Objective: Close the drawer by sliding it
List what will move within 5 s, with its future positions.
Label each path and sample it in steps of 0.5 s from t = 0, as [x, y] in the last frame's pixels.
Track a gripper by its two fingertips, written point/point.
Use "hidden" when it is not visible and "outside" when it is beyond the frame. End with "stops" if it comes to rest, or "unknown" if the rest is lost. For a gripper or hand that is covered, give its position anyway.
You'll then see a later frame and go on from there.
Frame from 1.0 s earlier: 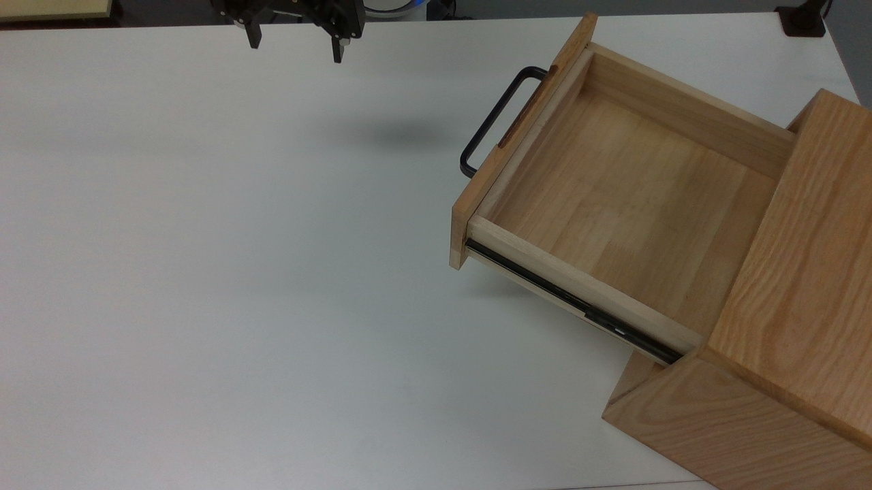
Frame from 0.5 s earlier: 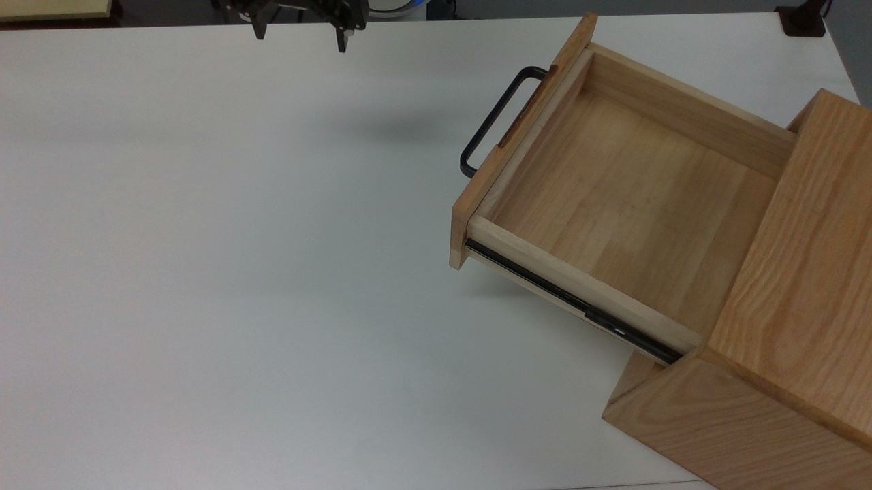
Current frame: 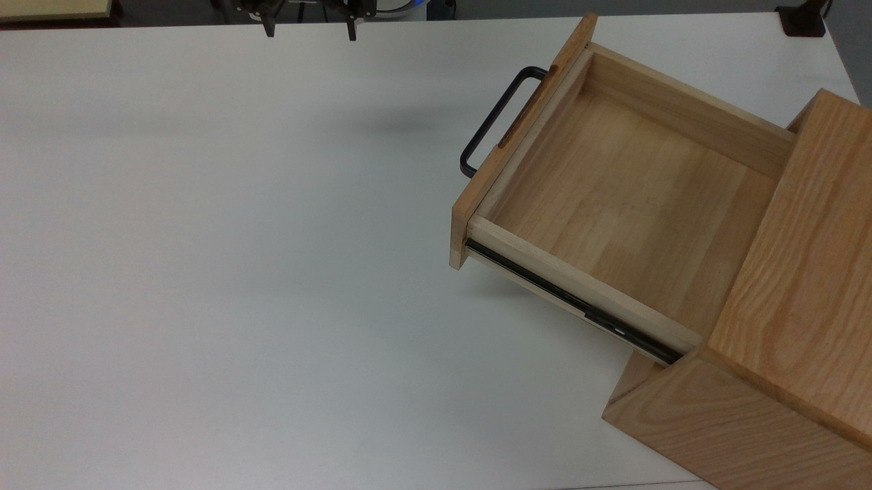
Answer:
wooden drawer with black handle: [631, 195] [631, 195] [631, 195] [631, 195] [637, 197] [676, 216] [758, 260] [821, 293] [835, 300] stops
gripper: [277, 34]/[351, 37] [298, 36]/[368, 18] [339, 34]/[357, 20] [398, 54]/[399, 54] [457, 116]/[457, 115] [525, 142]/[525, 141] [606, 194]/[606, 194] [676, 237]/[676, 237] [690, 244]/[691, 244] [687, 234]/[687, 233] [519, 125]/[532, 119]

